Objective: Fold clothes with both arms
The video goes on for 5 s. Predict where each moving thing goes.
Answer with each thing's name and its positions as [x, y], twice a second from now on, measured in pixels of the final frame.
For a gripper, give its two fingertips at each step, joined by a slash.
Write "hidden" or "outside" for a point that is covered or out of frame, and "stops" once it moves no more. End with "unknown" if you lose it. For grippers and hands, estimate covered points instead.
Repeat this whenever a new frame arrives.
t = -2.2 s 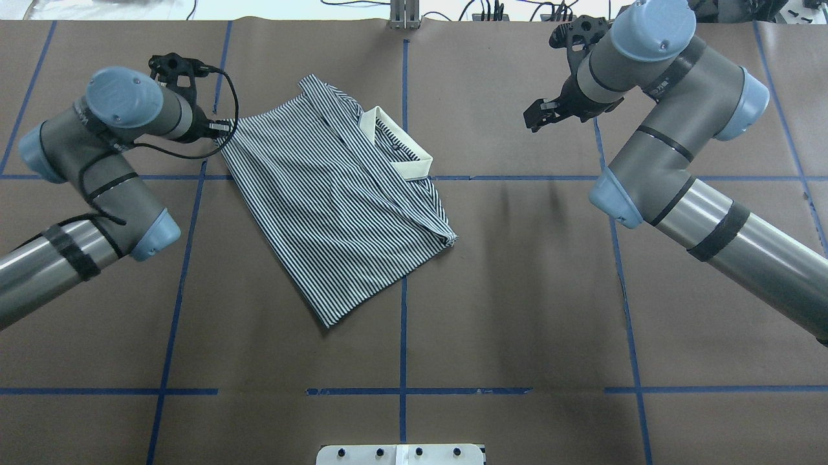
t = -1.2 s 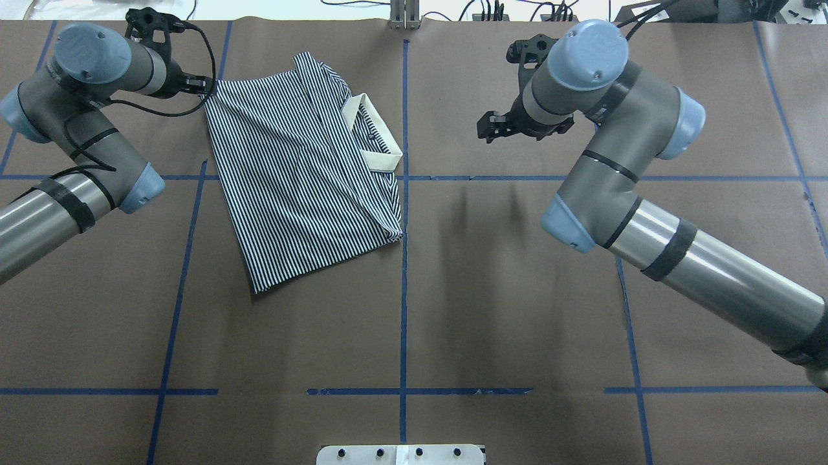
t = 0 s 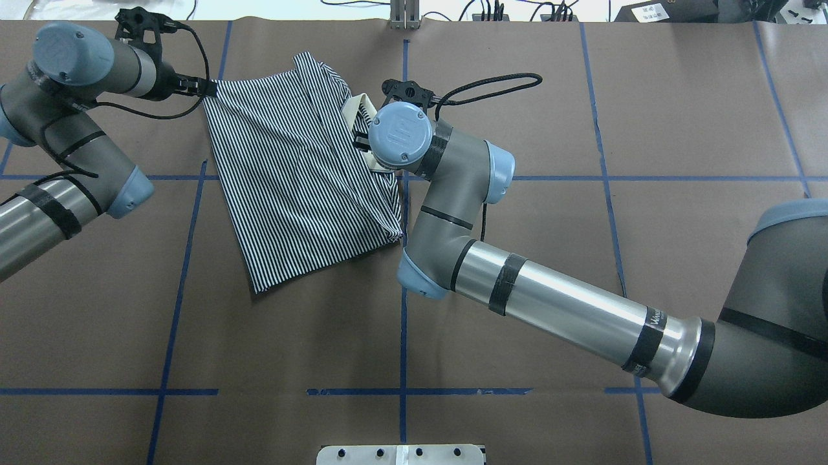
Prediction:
striped shirt with white collar: [300, 173] [300, 173] [306, 175] [336, 185] [364, 198] [375, 208] [380, 212] stops
robot's right gripper: [377, 151]/[403, 158] [390, 156]/[401, 159] [396, 155]/[398, 155] [430, 172]/[431, 172] [465, 223]/[467, 223] [474, 235]/[476, 236] [477, 234]/[479, 234] [482, 231]/[484, 231] [472, 229]/[495, 230] [453, 246]/[503, 241] [428, 278]/[479, 267]

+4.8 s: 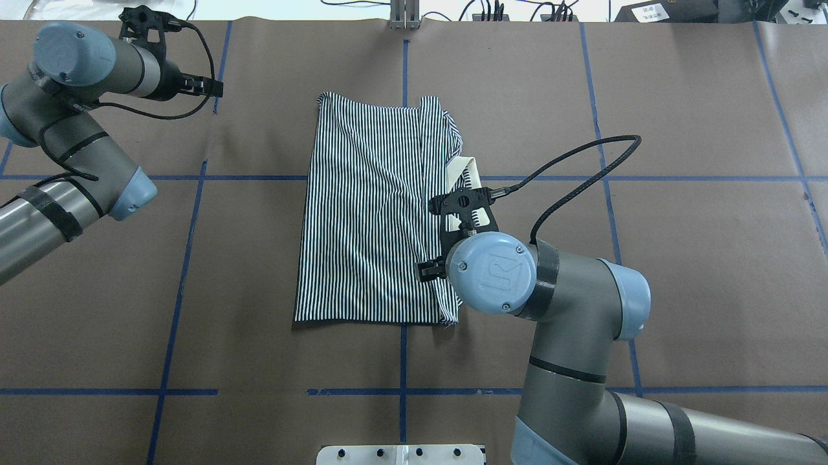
robot's right gripper: [435, 265]/[486, 256] [426, 293]/[471, 281] [430, 303]/[458, 293] [444, 303]/[460, 296] [453, 298]/[453, 298] [470, 297]/[470, 296] [492, 302]/[492, 302] [473, 303]/[504, 289] [452, 294]/[494, 276] [458, 285]/[470, 280] [463, 282]/[464, 281]

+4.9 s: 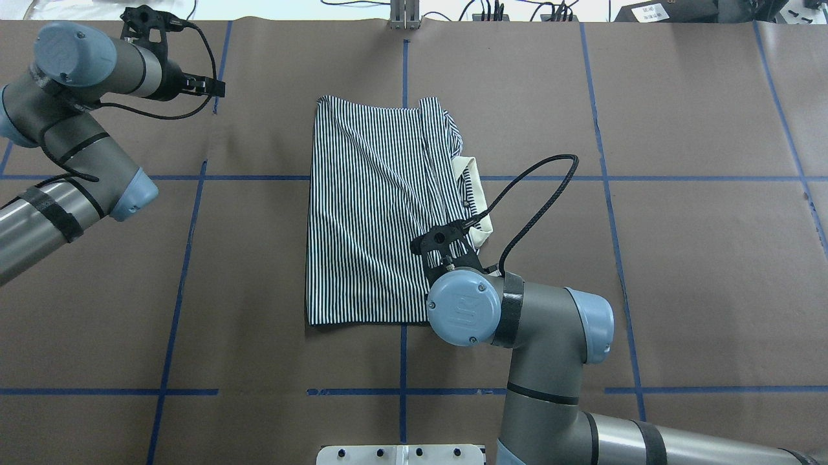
robot's right gripper: [460, 284]/[467, 281] [469, 276]/[469, 276] [486, 280]/[487, 279] [473, 282]/[501, 271] [441, 246]/[487, 227] [433, 220]/[465, 207] [445, 218]/[456, 214] [443, 219]/[454, 214] [447, 218]/[447, 218] [447, 221]/[447, 221] [475, 229]/[475, 228]

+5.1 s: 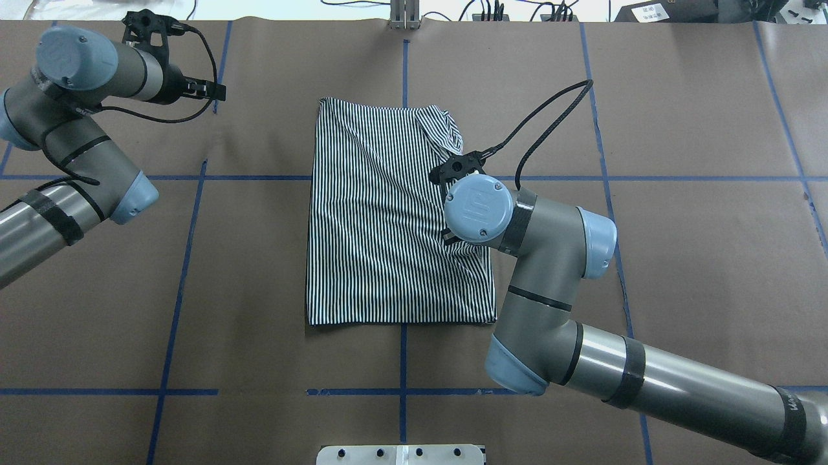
robot's right gripper: [477, 229]/[477, 229] [476, 225]/[493, 218] [446, 184]/[489, 168] [448, 179]/[490, 160] [453, 181]/[494, 162] [488, 160]/[528, 139] [524, 136]/[565, 114] [467, 119]/[510, 101] [420, 118]/[463, 109] [412, 122]/[454, 115] [423, 123]/[463, 115]

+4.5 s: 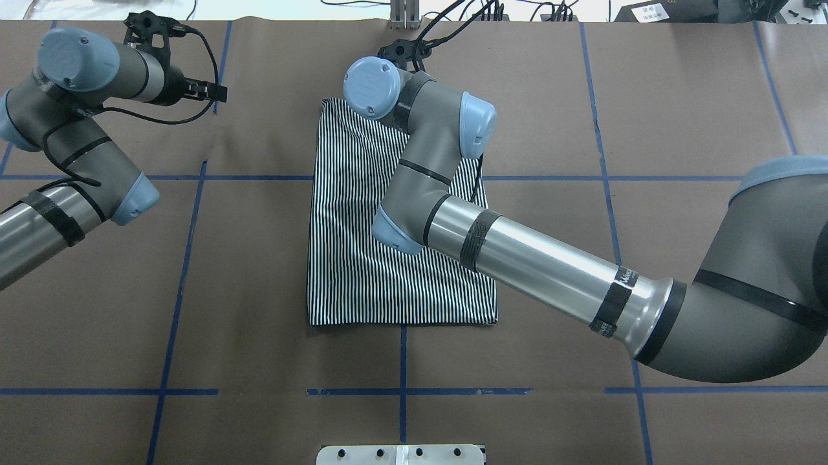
robot's left gripper: [181, 91]/[224, 97] [181, 91]/[224, 98] [181, 92]/[223, 98] [181, 92]/[224, 98] [184, 92]/[226, 98] [201, 105]/[243, 106] [238, 171]/[281, 167] [284, 257]/[327, 245] [313, 299]/[339, 288] [309, 303]/[334, 293] [308, 311]/[333, 301]
robot's right gripper: [412, 122]/[454, 115] [423, 123]/[464, 116] [437, 113]/[476, 102] [475, 97]/[514, 80] [461, 94]/[503, 79] [461, 140]/[505, 129] [455, 222]/[502, 216] [451, 259]/[498, 260] stops

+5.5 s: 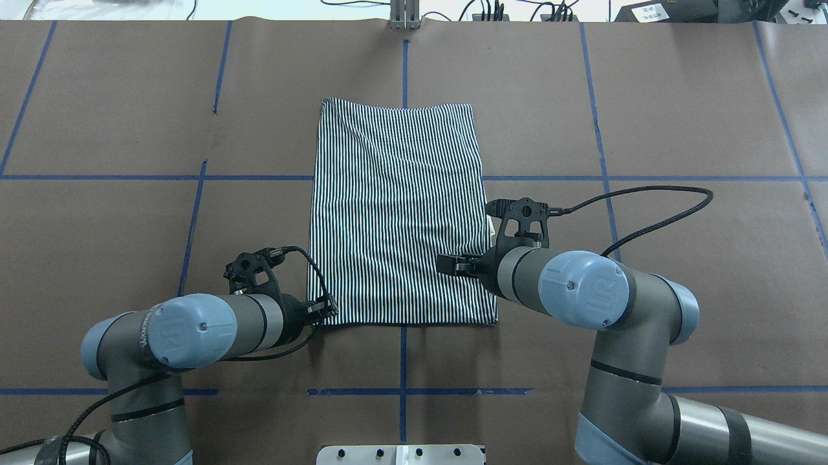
striped shirt with white collar: [401, 217] [401, 217] [401, 217] [401, 217] [401, 217] [401, 217] [401, 217] [401, 217] [402, 218] [402, 219] [399, 234]
robot's left gripper: [311, 317]/[334, 308] [314, 316]/[332, 309] [324, 313]/[326, 312] stops
robot's right gripper: [445, 261]/[492, 263] [444, 262]/[491, 264] [442, 269]/[488, 274] [441, 278]/[471, 292] [448, 283]/[477, 300] [437, 290]/[466, 307] [441, 293]/[469, 309] [443, 294]/[467, 308] [449, 299]/[455, 302] stops

